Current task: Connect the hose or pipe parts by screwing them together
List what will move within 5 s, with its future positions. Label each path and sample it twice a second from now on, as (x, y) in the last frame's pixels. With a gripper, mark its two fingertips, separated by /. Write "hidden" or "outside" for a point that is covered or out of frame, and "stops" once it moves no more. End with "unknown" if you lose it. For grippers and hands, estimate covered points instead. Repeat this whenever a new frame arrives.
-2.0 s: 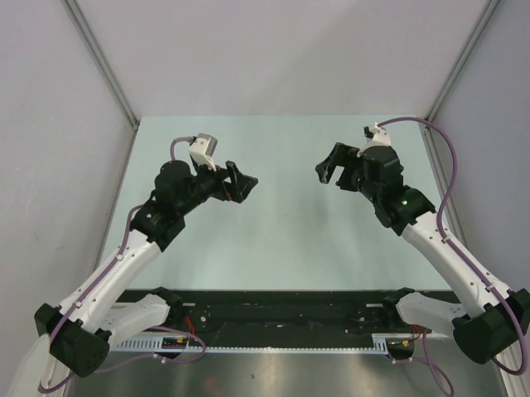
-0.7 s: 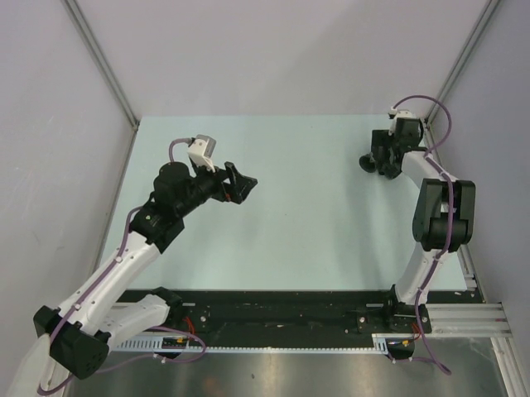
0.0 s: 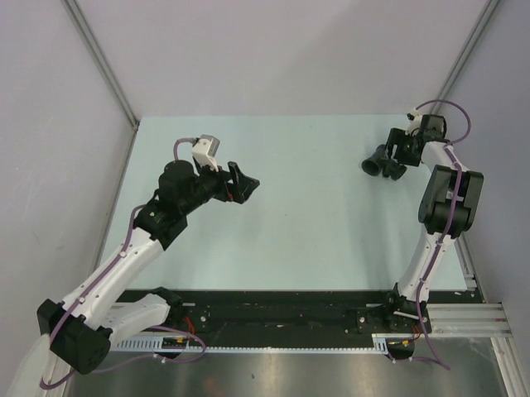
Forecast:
dark grey branched pipe fitting: (384, 162) (369, 170) (354, 176) (321, 204) (305, 226) (304, 227) (303, 227) (299, 229) (288, 240) (284, 244) (284, 244)
robot's left gripper: (234, 174)/(258, 181) (236, 176)/(259, 182) (236, 176)/(259, 182) (237, 176)/(260, 182) (236, 176)/(260, 182) (235, 176)/(259, 181) (235, 176)/(259, 181) (233, 179)/(257, 183) (237, 196)/(257, 197) (248, 219)/(263, 218) (263, 226)/(274, 226)
robot's right gripper: (381, 158)/(399, 162) (364, 173)/(379, 178) (353, 177)/(364, 179) (319, 209)/(330, 213) (291, 224)/(305, 231) (300, 212)/(317, 201) (301, 216)/(312, 202) (298, 222)/(304, 213) (283, 234)/(286, 226) (283, 234)/(291, 217) (289, 230)/(303, 213)

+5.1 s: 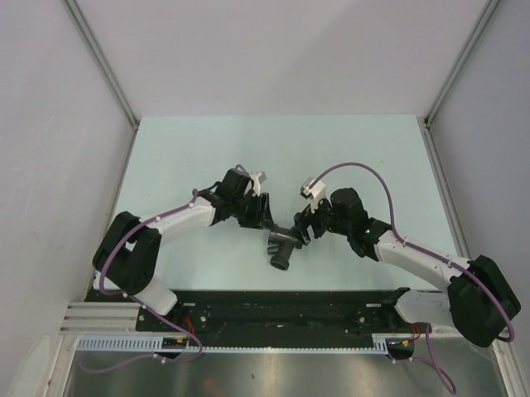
dark grey branched pipe fitting: (284, 244) (284, 243) (282, 236) (283, 232) (282, 230) (281, 231) (279, 232) (277, 233) (277, 234) (278, 233) (293, 226)
robot's left gripper: (264, 227)/(275, 227) (276, 228)/(276, 228) (274, 220)/(274, 220) (274, 218)/(274, 218) (273, 217)/(273, 217) (272, 218)/(272, 218) (272, 219)/(272, 219) (271, 218)/(271, 218) (269, 218)/(269, 218) (269, 218)/(270, 218) (248, 196)/(269, 199)
robot's right gripper: (290, 230)/(304, 214) (289, 229)/(304, 213) (280, 231)/(293, 211) (276, 238)/(285, 213) (270, 234)/(278, 206) (268, 234)/(275, 208) (267, 232)/(273, 210) (266, 231)/(271, 212) (263, 232)/(270, 210) (263, 231)/(269, 212) (279, 227)/(283, 204)

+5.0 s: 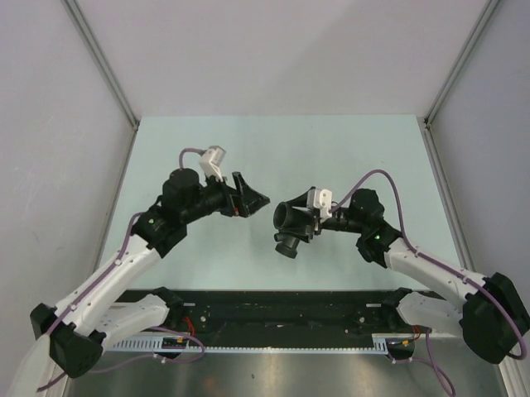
dark grey branched pipe fitting: (293, 226) (292, 232) (287, 237) (288, 245) (287, 247) (286, 249) (284, 251) stops
small dark threaded connector: hidden hidden (150, 227) (150, 227) (151, 226) (165, 215) (173, 211) (173, 211) (172, 212) (176, 211) (180, 211)
robot's left gripper: (248, 195)/(268, 198) (239, 199)/(259, 200) (145, 221)/(164, 200) (132, 234)/(150, 211) (139, 231)/(155, 214) (177, 222)/(190, 214) (167, 214)/(189, 206) (162, 204)/(183, 201) (160, 209)/(180, 205) (165, 210)/(181, 206) (169, 209)/(187, 204)
robot's right gripper: (280, 227)/(283, 204) (278, 233)/(281, 209) (273, 239)/(277, 216) (275, 247)/(278, 222) (274, 250)/(277, 225) (272, 253)/(274, 228) (271, 255)/(272, 230) stops

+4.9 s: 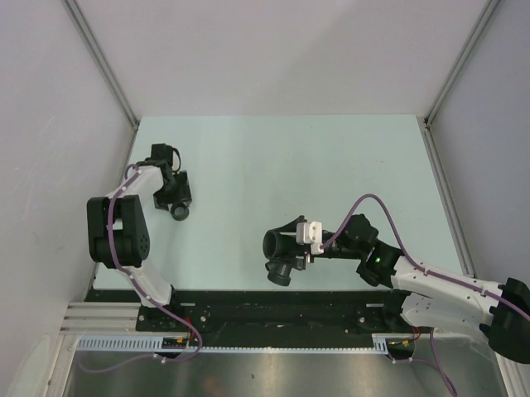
dark grey branched pipe fitting: (283, 253) (282, 254) (282, 255) (282, 255) (282, 255) (280, 252) (277, 244) (274, 236) (272, 230) (275, 224) (279, 224)
small dark threaded connector: (180, 211) (181, 211) (188, 211) (188, 211) (188, 211) (195, 210) (214, 207) (232, 204) (244, 207) (253, 212) (258, 215)
robot's left gripper: (169, 208)/(187, 205) (172, 208)/(188, 205) (179, 209)/(197, 206) (181, 209)/(194, 207) (179, 209)/(196, 206) (181, 210)/(195, 207) (191, 203)/(203, 200) (227, 196)/(235, 194) (240, 205)/(243, 202) (252, 212)/(255, 210) (256, 217)/(258, 215)
robot's right gripper: (270, 257)/(271, 232) (269, 258)/(270, 233) (269, 259)/(270, 234) (268, 259)/(270, 234) (268, 259)/(269, 234) (268, 260)/(269, 234) (270, 254)/(273, 229) (265, 238)/(270, 216) (252, 226)/(258, 203) (259, 223)/(266, 201) (265, 228)/(269, 206)

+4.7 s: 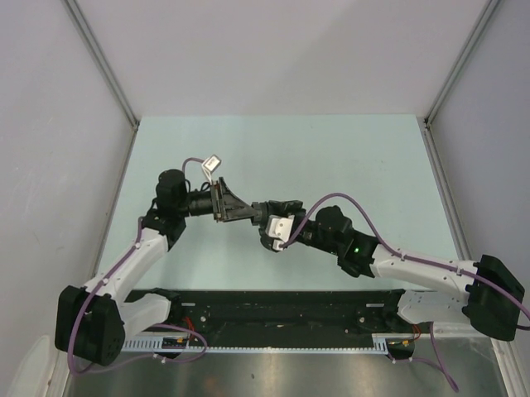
dark grey branched pipe fitting: (277, 222) (280, 226) (281, 230) (282, 237) (282, 243) (283, 245) (283, 246) (284, 247) (285, 249) (287, 256) (289, 264)
small dark threaded connector: (258, 213) (258, 217) (259, 221) (262, 227) (265, 233) (266, 234) (266, 235) (265, 235) (265, 237) (268, 243) (271, 250)
robot's left gripper: (255, 214)/(257, 212) (257, 220)/(260, 217) (258, 222)/(261, 220) (262, 227)/(266, 227) (264, 232)/(269, 233) (264, 237)/(270, 234) (263, 236)/(270, 230) (263, 234)/(268, 233) (264, 234)/(268, 238) (266, 238)/(269, 246) (267, 245)/(268, 258)
robot's right gripper: (263, 225)/(268, 203) (266, 231)/(270, 208) (267, 234)/(271, 211) (270, 241)/(273, 218) (273, 247)/(275, 224) (274, 249)/(276, 227) (274, 247)/(276, 225) (273, 248)/(275, 225) (272, 251)/(274, 228) (274, 257)/(274, 234) (275, 266)/(274, 244)

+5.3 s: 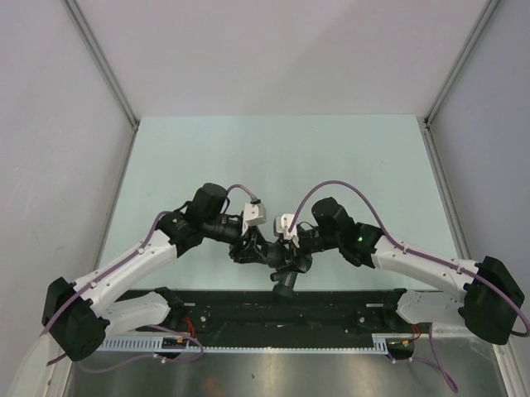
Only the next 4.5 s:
dark grey branched pipe fitting: (290, 268) (290, 268) (290, 268) (285, 260) (282, 260) (278, 257) stops
small dark threaded connector: (272, 254) (272, 254) (272, 251) (255, 232) (240, 224) (233, 226) stops
robot's left gripper: (268, 246)/(268, 260) (268, 247)/(267, 263) (268, 243)/(267, 260) (250, 224)/(255, 239) (234, 221)/(243, 226) (226, 225)/(236, 226) stops
robot's right gripper: (275, 268)/(273, 246) (274, 269)/(272, 248) (274, 266)/(273, 246) (265, 252)/(266, 232) (268, 256)/(271, 238) (262, 254)/(266, 235) (257, 252)/(262, 229) (262, 247)/(268, 225) (260, 248)/(267, 226) (261, 252)/(268, 230)

